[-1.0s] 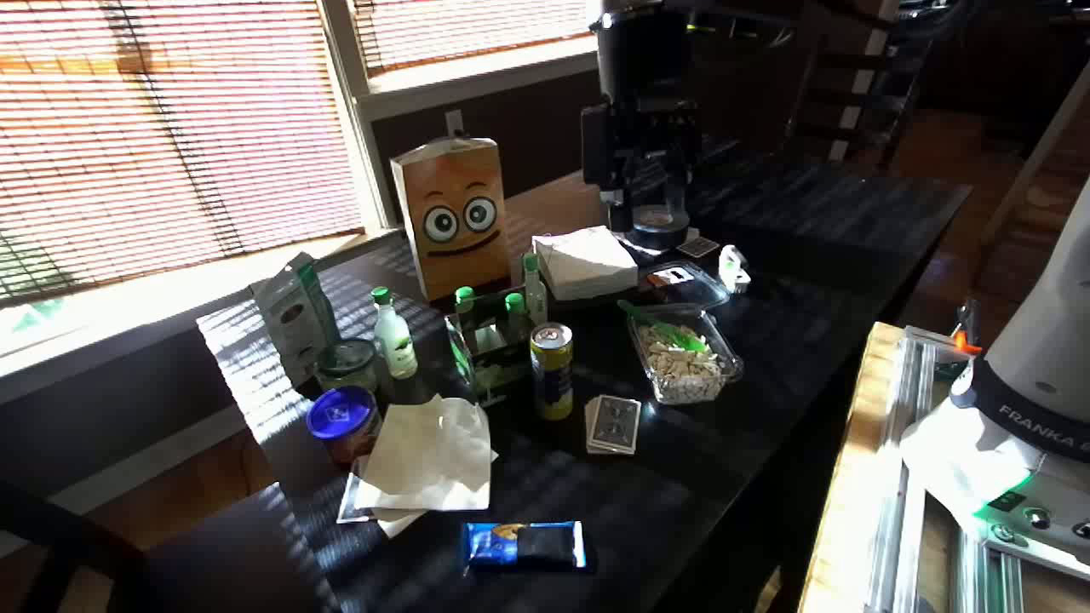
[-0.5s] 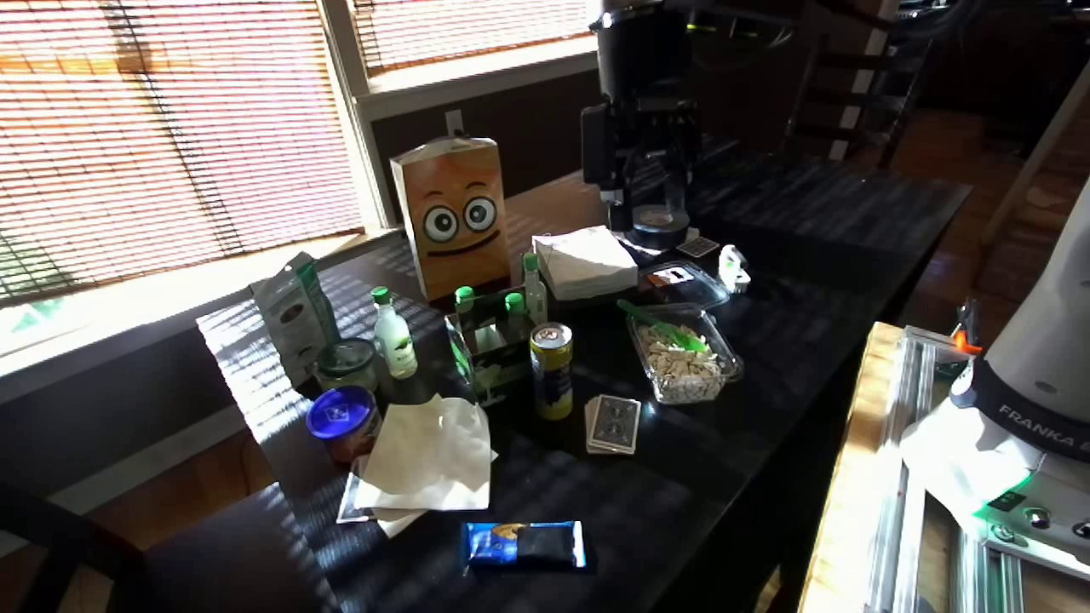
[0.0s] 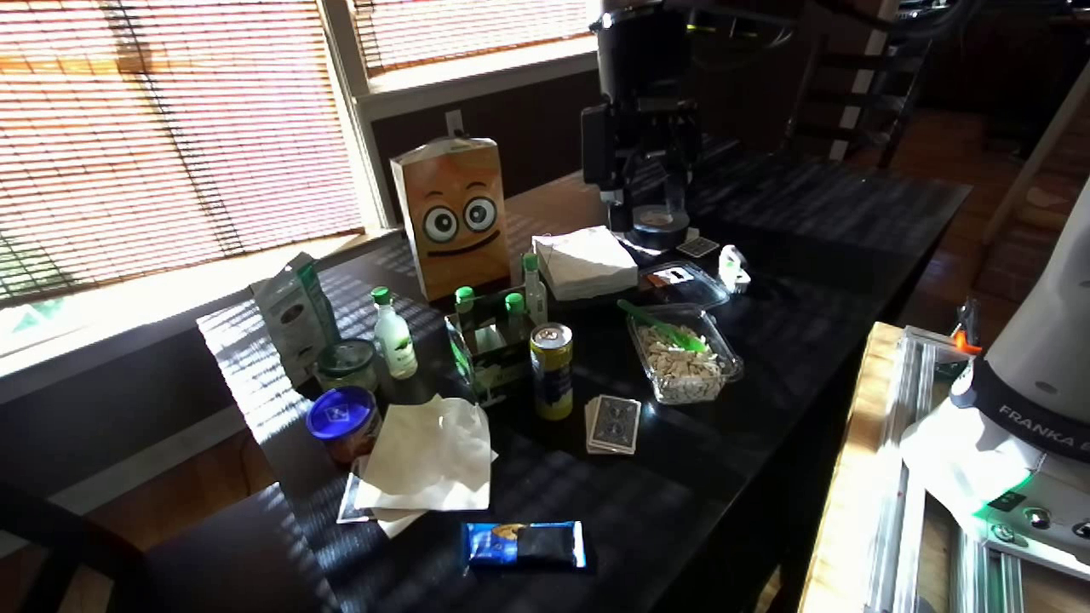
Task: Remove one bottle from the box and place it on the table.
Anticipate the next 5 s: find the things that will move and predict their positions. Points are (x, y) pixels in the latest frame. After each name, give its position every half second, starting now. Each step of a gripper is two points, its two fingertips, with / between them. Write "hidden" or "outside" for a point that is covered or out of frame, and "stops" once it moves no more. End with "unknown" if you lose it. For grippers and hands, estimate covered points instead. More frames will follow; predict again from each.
small bottle with green cap: (519, 346) (519, 346) (519, 346) (519, 346) (519, 346) (519, 346) (519, 346) (519, 346) (519, 346) (519, 337) (519, 303)
gripper: (675, 210)/(624, 229) (611, 194)/(556, 213) (569, 229)/(511, 251) (546, 246)/(488, 263) (542, 277)/(487, 294) (549, 302)/(496, 319) (548, 298)/(494, 314) (536, 302)/(495, 315) (522, 309)/(505, 314) (523, 306)/(506, 312) (522, 263)/(505, 270)

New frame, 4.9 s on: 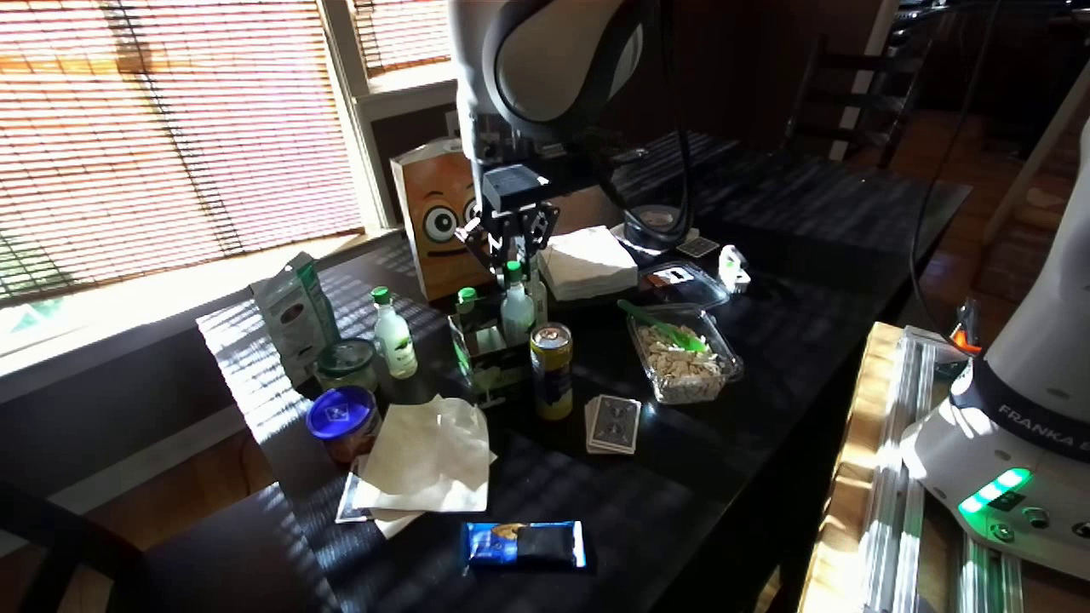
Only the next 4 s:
small bottle with green cap: (518, 317) (521, 264) (541, 272) (562, 284) (578, 296) (585, 317) (589, 327) stops
gripper: (522, 278)/(505, 284) (527, 220)/(509, 225) (547, 202)/(528, 205) (571, 233)/(553, 236) (590, 256)/(573, 258) (595, 280)/(578, 282) (600, 291)/(583, 292) stops

